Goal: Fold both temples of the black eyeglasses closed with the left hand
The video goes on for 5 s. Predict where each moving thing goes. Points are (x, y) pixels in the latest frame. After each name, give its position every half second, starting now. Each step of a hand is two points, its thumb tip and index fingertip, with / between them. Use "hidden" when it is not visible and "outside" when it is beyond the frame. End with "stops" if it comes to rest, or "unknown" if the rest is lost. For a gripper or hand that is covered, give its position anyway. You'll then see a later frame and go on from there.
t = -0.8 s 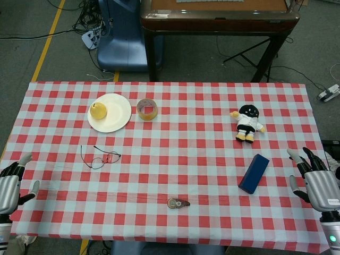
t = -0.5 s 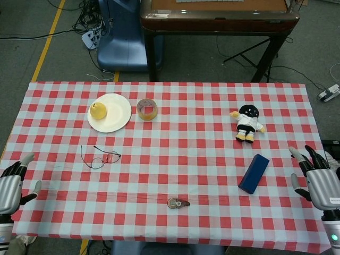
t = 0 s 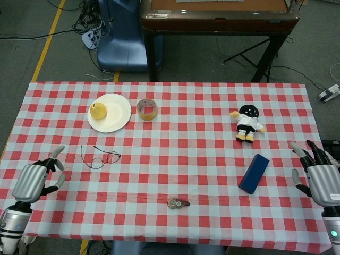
black eyeglasses: (101, 158) (101, 158) (101, 158) (101, 158) (101, 159) (102, 159) (103, 160) (103, 160) (103, 160) (105, 160) (111, 160)
left robot hand: (63, 175)/(63, 146) (101, 177)/(111, 150) (107, 175)/(115, 150) (113, 173)/(120, 149) (104, 177)/(110, 153) (100, 182)/(107, 157) (96, 183)/(102, 158) (87, 184)/(93, 159) (75, 185)/(79, 162) (86, 179)/(88, 153) (100, 180)/(103, 154)

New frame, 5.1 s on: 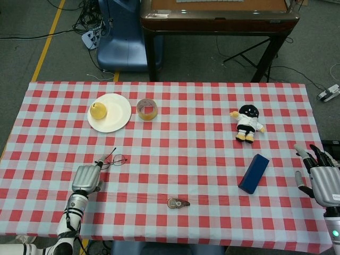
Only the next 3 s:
left robot hand: (103, 181)/(106, 155) (105, 182)/(109, 157) (107, 184)/(110, 159) (108, 186)/(112, 160) (107, 184)/(110, 159) (79, 161)/(74, 134) (47, 174)/(38, 146)
right robot hand: (297, 172)/(295, 145) (298, 172)/(296, 145) (297, 172)/(295, 145) (299, 172)/(296, 146) (298, 172)/(296, 145) (293, 172)/(290, 145) (284, 170)/(280, 145)

